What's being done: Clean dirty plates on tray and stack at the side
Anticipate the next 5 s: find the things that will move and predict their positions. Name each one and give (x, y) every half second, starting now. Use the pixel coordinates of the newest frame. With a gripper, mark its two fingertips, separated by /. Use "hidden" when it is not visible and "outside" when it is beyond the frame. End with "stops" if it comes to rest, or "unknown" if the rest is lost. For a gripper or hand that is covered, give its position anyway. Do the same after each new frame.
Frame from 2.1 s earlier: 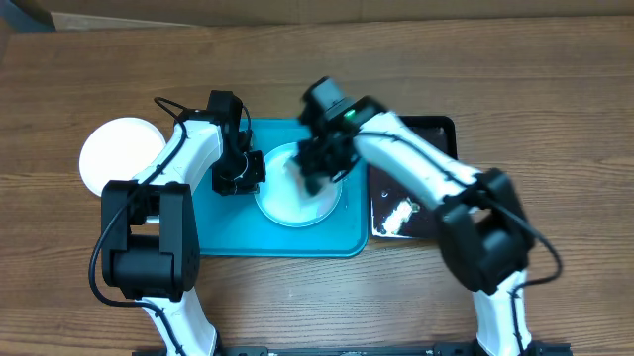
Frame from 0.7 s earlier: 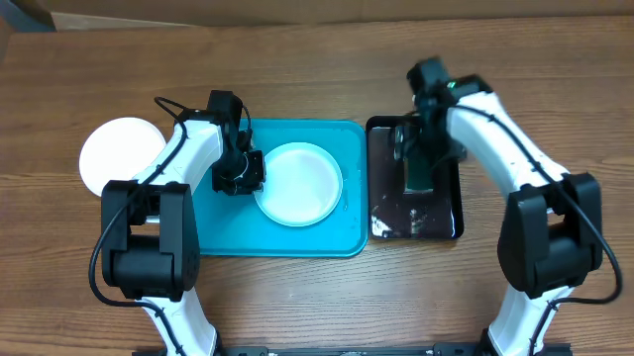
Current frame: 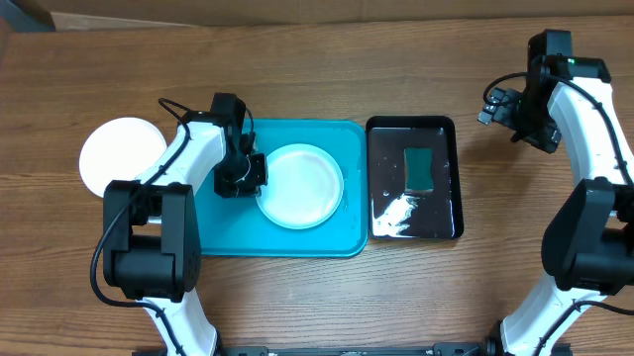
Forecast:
pale blue plate: (300, 186) (286, 144) (342, 143) hidden hidden hidden (256, 92) (161, 114) (125, 147) (120, 156) (121, 157)
robot's left gripper: (258, 194)/(258, 194) (243, 148)/(243, 148) (295, 130)/(296, 130) (350, 139)/(350, 139) (398, 149)/(398, 149) (350, 130)/(350, 130) (241, 111)/(242, 111) (104, 165)/(104, 165) (95, 193)/(95, 193) (94, 203)/(106, 176) (149, 172)/(168, 145)

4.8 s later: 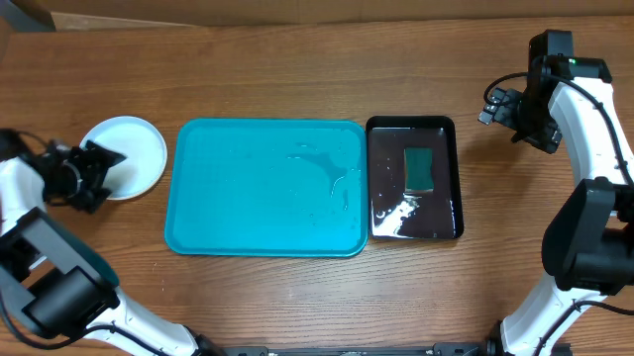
robot's left gripper: (114, 188)/(128, 156) (202, 163)/(229, 143) (233, 159)/(271, 147) stops
robot's right gripper: (488, 125)/(534, 144) (488, 124)/(534, 144) (488, 124)/(534, 144) (488, 125)/(534, 144) (475, 115)/(523, 132) (459, 105)/(527, 105) (557, 187)/outside (489, 199)/(554, 183) (449, 205)/(500, 195) stops

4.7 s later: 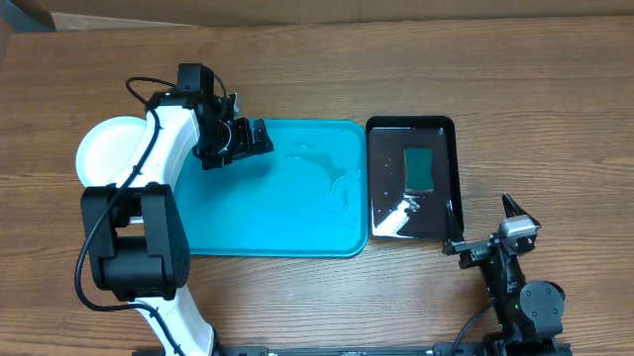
robot's left gripper: (233, 159)/(271, 147) (233, 159)/(271, 147) (229, 154)/(268, 143) (179, 114)/(237, 115) (164, 200)/(225, 204) (120, 204)/(196, 212) (154, 192)/(216, 198) (172, 208)/(223, 204) stops

